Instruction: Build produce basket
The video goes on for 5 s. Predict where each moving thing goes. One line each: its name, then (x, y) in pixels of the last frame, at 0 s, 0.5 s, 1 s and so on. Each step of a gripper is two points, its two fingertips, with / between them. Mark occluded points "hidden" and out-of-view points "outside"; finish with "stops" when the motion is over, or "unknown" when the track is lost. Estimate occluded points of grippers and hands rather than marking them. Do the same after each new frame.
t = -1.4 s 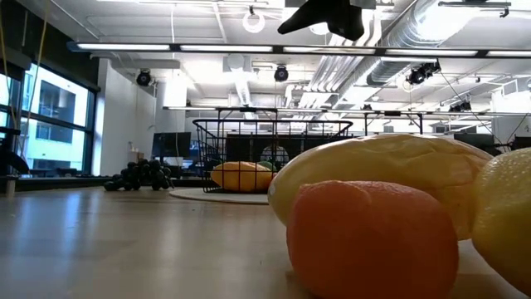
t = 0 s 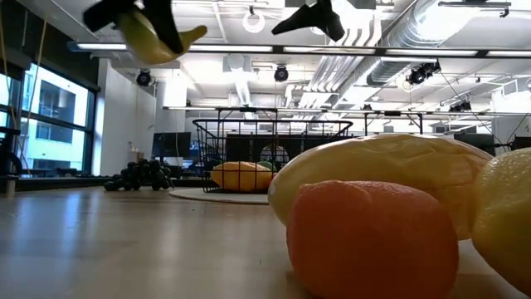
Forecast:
yellow banana: (155, 37) (206, 54) (223, 68) (229, 113) (232, 140) (232, 156) stops
robot's left gripper: (177, 61)/(186, 59) (207, 60)/(214, 60) (220, 59)/(227, 59) (229, 103)/(237, 105) (230, 128)/(239, 130) (225, 129)/(239, 132) (211, 99)/(224, 100) (193, 66)/(205, 66) (199, 67)/(210, 63) (195, 73)/(206, 67) (195, 71)/(204, 63)
robot's right gripper: outside/(272, 31) (257, 27)/(276, 53) (262, 36)/(279, 59) (275, 57)/(292, 72) (287, 69)/(301, 84) (295, 74)/(308, 89) (288, 67)/(299, 87) (291, 54)/(301, 82) (334, 23)/(338, 64) outside/(371, 39) outside/(371, 33)

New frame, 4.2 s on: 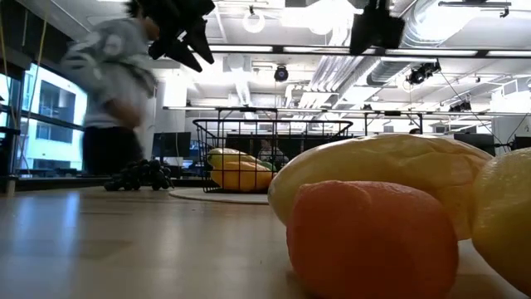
oblong yellow mango: (387, 190) (387, 190) (387, 190) (387, 190) (384, 190) (370, 188) (335, 147) (304, 83) (307, 91) (308, 132) (309, 152)
robot's left gripper: (200, 69)/(211, 63) (192, 74)/(203, 67) (195, 69)/(205, 62) (194, 70)/(204, 63) (193, 70)/(204, 63) (194, 70)/(204, 63) (183, 75)/(194, 71) (172, 75)/(183, 76) stops
robot's right gripper: (356, 3)/(354, 53) outside/(377, 35) outside/(368, 28) (416, 19)/(367, 77) (443, 145)/(379, 172) (424, 191)/(382, 198) (363, 154)/(352, 161) (304, 71)/(313, 80) (308, 88)/(320, 90) (306, 137)/(319, 136) (302, 150)/(321, 150)

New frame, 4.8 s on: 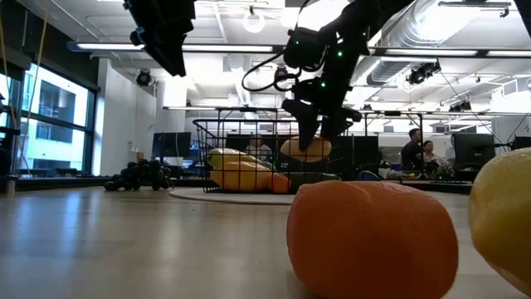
oblong yellow mango: (306, 149) (313, 157) (318, 164) stops
bunch of dark grapes: (141, 176) (141, 176) (141, 176) (141, 176) (141, 176) (141, 176) (137, 177) (135, 175) (144, 149) (173, 100) (214, 68)
robot's left gripper: (174, 74)/(183, 76) (174, 74)/(183, 76) (176, 78)/(183, 77) (153, 89)/(161, 90) (149, 107)/(153, 105) (141, 148)/(141, 147) (133, 174)/(133, 175) (130, 182)/(130, 183) (143, 159)/(143, 159) (175, 102)/(175, 102) (223, 69)/(223, 69)
robot's right gripper: (303, 150)/(320, 149) (299, 144)/(318, 145) (292, 110)/(312, 114) (293, 99)/(315, 105) (293, 98)/(315, 104) (293, 98)/(315, 104) (293, 98)/(315, 104) (295, 99)/(317, 104) (298, 89)/(321, 96) (297, 69)/(320, 80) (301, 72)/(322, 80)

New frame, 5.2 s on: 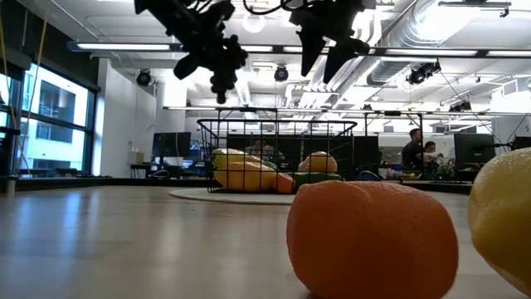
bunch of dark grapes: (227, 66) (230, 102) (247, 154) stops
yellow lemon: (519, 221) (519, 221) (519, 221) (519, 221) (519, 221) (519, 221) (519, 221) (519, 221) (514, 219) (402, 89) (303, 79)
robot's left gripper: (231, 74)/(231, 74) (232, 104)/(237, 101) (228, 116)/(239, 109) (213, 87)/(221, 79) (193, 81)/(200, 73) (185, 79)/(192, 69) (175, 82)/(181, 75) (170, 83)/(176, 76) (165, 86)/(170, 80) stops
robot's right gripper: (305, 76)/(324, 82) (314, 81)/(331, 85) (326, 69)/(343, 72) (322, 42)/(340, 60) outside/(360, 27) outside outside/(464, 50) outside/(467, 163) outside (427, 110)/(406, 122) (297, 80)/(298, 86)

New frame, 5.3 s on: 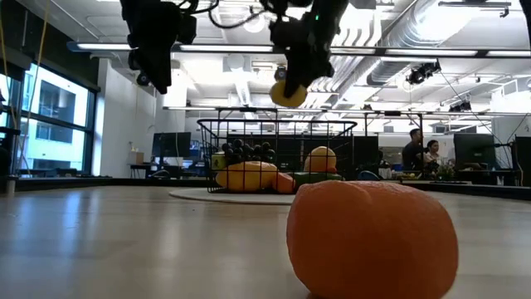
yellow lemon: (288, 94) (288, 121) (289, 142) (289, 151) (290, 160) (290, 165) (290, 165) (290, 165) (290, 165) hidden hidden
small orange tangerine: (373, 241) (373, 241) (373, 241) (373, 241) (373, 241) (373, 241) (373, 241) (373, 241) (373, 237) (374, 229) (368, 215)
robot's left gripper: (167, 94)/(172, 89) (168, 100)/(172, 95) (166, 101)/(170, 96) (170, 98)/(174, 89) (229, 39)/(230, 15) (266, 19)/outside (311, 30)/outside (353, 58)/(371, 16) (394, 159)/(412, 143) (404, 237)/(428, 258) (391, 245)/(405, 255)
robot's right gripper: (288, 96)/(293, 100) (286, 120)/(293, 122) (283, 136)/(296, 140) (293, 113)/(308, 117) (301, 83)/(317, 91) (299, 57)/(316, 69) (303, 59)/(321, 69) stops

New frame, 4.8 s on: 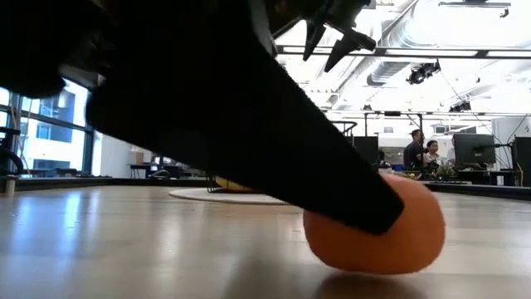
small orange tangerine: (374, 223) (359, 203) (333, 118) (301, 102) (289, 130) (295, 156) (300, 169) stops
robot's left gripper: (400, 239)/(423, 256) (385, 228)/(393, 228) (341, 130)/(345, 127) (301, 102)/(304, 101) (286, 132)/(289, 131) (284, 134)/(292, 130) (273, 97)/(278, 91) (223, 52)/(223, 36) (171, 55)/(168, 36) (151, 73)/(145, 53) (150, 93)/(146, 75)
robot's right gripper: (306, 61)/(325, 71) (307, 62)/(326, 71) (317, 48)/(335, 56) (323, 39)/(341, 47) (325, 40)/(344, 48) (326, 43)/(346, 51) (332, 46)/(351, 52) (330, 40)/(348, 44) (333, 41)/(350, 43) (344, 49)/(361, 48) (355, 41)/(372, 40)

